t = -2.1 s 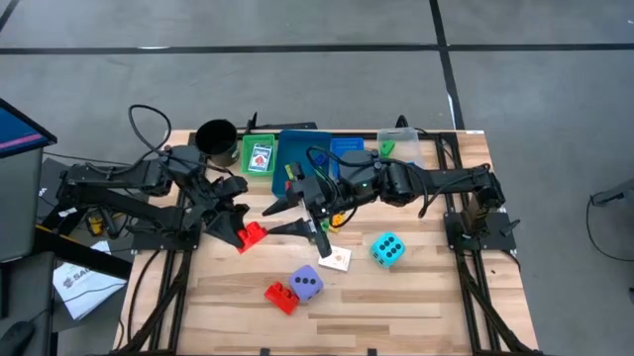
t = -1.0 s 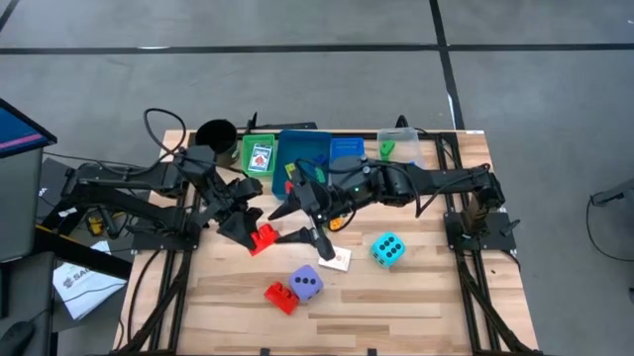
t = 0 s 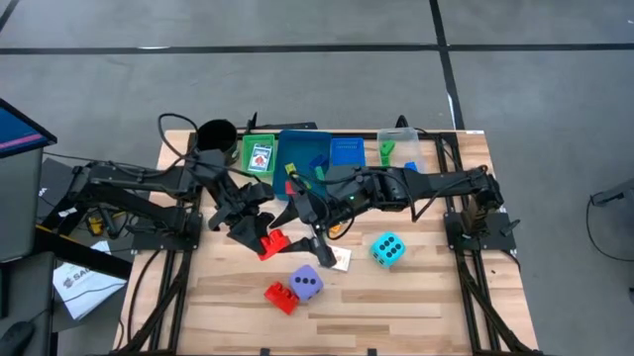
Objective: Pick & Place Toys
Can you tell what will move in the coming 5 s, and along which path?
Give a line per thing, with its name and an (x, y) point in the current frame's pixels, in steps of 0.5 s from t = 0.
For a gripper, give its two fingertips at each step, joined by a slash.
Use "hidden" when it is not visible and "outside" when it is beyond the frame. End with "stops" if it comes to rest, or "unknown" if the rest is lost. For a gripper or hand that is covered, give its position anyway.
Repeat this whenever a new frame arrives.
large red toy block: (273, 244) (274, 244) (277, 248) (285, 254) (306, 241) (343, 192) (369, 182) (394, 173) (415, 165) (412, 161) (403, 158)
robot's left gripper: (271, 251)/(266, 251) (273, 250)/(267, 250) (277, 249)/(265, 249) (272, 241)/(261, 241) (271, 210)/(261, 207) (266, 191)/(256, 191) (259, 182)/(250, 185) (263, 172)/(256, 176) (270, 148)/(269, 152) (273, 150)/(274, 155) (274, 147)/(275, 152)
robot's right gripper: (277, 249)/(270, 227) (276, 247)/(271, 230) (274, 241)/(273, 239) (285, 244)/(285, 243) (303, 228)/(303, 228) (347, 183)/(347, 183) (403, 144)/(403, 144) (422, 155)/(422, 155) (424, 162)/(424, 162) (422, 157)/(422, 157) (411, 154)/(411, 154)

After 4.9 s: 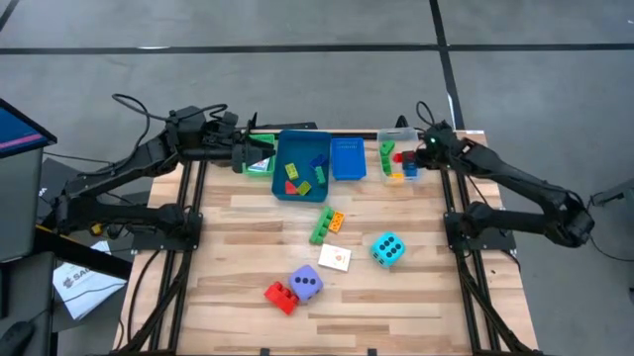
robot's left gripper: (274, 147)/(275, 152) (274, 147)/(275, 152) (274, 146)/(275, 153) (273, 148)/(275, 155) (272, 154)/(274, 161) (270, 157)/(273, 163) (270, 158)/(273, 164) (270, 158)/(273, 164) (269, 160)/(272, 167) (268, 162)/(271, 169) (264, 168)/(268, 175)
robot's right gripper: (413, 156)/(414, 156) (403, 152)/(409, 151) (374, 190)/(378, 182) (355, 236)/(357, 226) (333, 237)/(332, 225) (326, 232)/(329, 221) (336, 231)/(342, 224) (332, 234)/(339, 228) (324, 243)/(331, 240) (317, 243)/(329, 238) (319, 235)/(332, 230)

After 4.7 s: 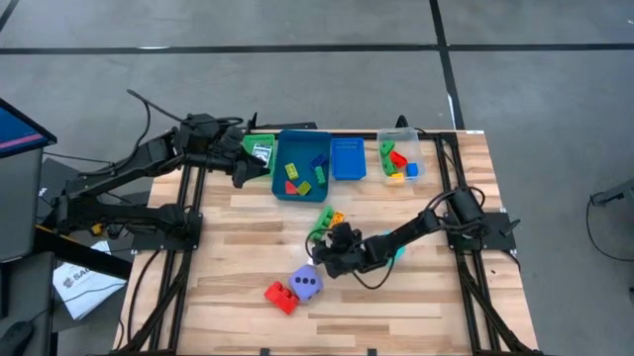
small orange brick: (336, 222) (337, 220) (338, 219) (340, 218) (339, 217) (338, 217) (338, 217) (338, 217) (338, 215) (339, 213) (343, 193)
robot's right gripper: (317, 238)/(330, 233) (320, 236)/(333, 231) (329, 237)/(342, 234) (335, 246)/(350, 242) (335, 238)/(349, 234) (335, 225)/(350, 222) (333, 217)/(348, 215) (333, 217)/(348, 215) (336, 217)/(343, 217) (338, 215)/(346, 214) (334, 204)/(341, 199)

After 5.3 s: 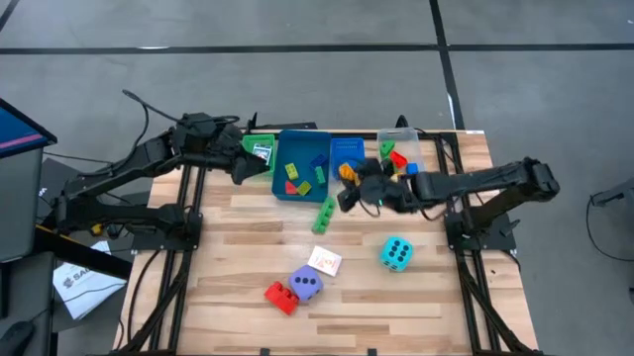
small orange brick: (348, 173) (322, 155) (298, 162) (285, 180) (281, 184) stops
robot's left gripper: (267, 162)/(270, 168) (267, 148)/(270, 152) (265, 145)/(268, 148) (262, 145)/(264, 151) (254, 142)/(256, 150) (264, 143)/(267, 153) (268, 144)/(272, 152) stops
robot's right gripper: (341, 177)/(349, 171) (318, 161)/(324, 155) (295, 167)/(301, 160) (285, 174)/(294, 163) (307, 187)/(318, 175) (324, 231)/(341, 226) (359, 274)/(376, 274) (371, 270)/(389, 273) (361, 246)/(379, 246) (363, 246)/(382, 244) (377, 255)/(407, 255)

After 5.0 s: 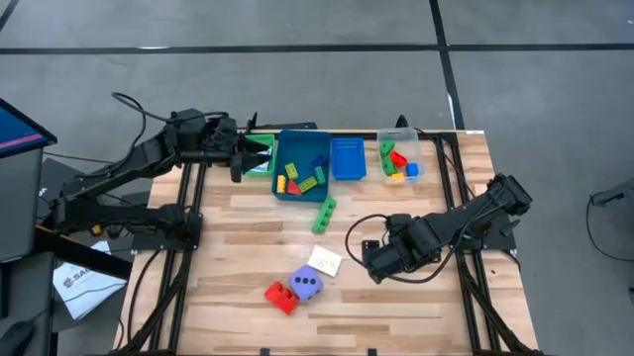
robot's right gripper: (377, 255)/(407, 255) (377, 253)/(407, 257) (382, 258)/(411, 267) (384, 250)/(412, 260) (382, 247)/(409, 259) (381, 255)/(406, 267) (381, 260)/(407, 272) (382, 260)/(407, 272) (381, 255)/(407, 266) (386, 251)/(412, 263) (391, 248)/(417, 261)

